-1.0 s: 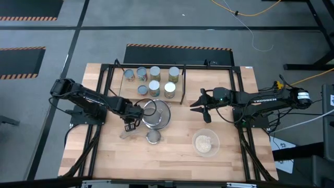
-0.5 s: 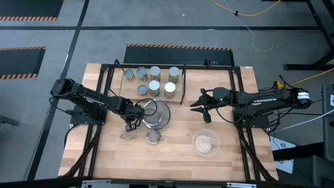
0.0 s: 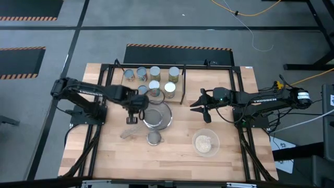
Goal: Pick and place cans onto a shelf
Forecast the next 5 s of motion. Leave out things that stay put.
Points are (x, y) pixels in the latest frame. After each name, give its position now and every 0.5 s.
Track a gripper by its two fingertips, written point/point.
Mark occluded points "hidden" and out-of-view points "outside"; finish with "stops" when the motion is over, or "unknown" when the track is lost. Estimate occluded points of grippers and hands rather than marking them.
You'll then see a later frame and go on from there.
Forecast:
robot's left gripper: (138, 111)/(138, 111) (132, 93)/(132, 93) (130, 91)/(130, 92) (130, 90)/(130, 92) (132, 87)/(132, 90) (130, 94)/(130, 97) (135, 100)/(135, 103) (137, 103)/(137, 106) (134, 102)/(134, 105) stops
robot's right gripper: (190, 110)/(190, 107) (190, 110)/(190, 107) (190, 110)/(190, 107) (190, 110)/(190, 107) (190, 110)/(190, 107) (190, 110)/(190, 107) (190, 110)/(190, 107) (191, 113)/(190, 110) (204, 112)/(202, 109) (218, 112)/(216, 108) (221, 107)/(220, 104)

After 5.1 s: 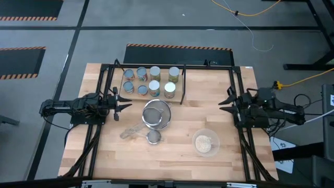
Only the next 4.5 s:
robot's right gripper: (220, 108)/(218, 104) (214, 108)/(213, 104) (210, 106)/(210, 102) stops

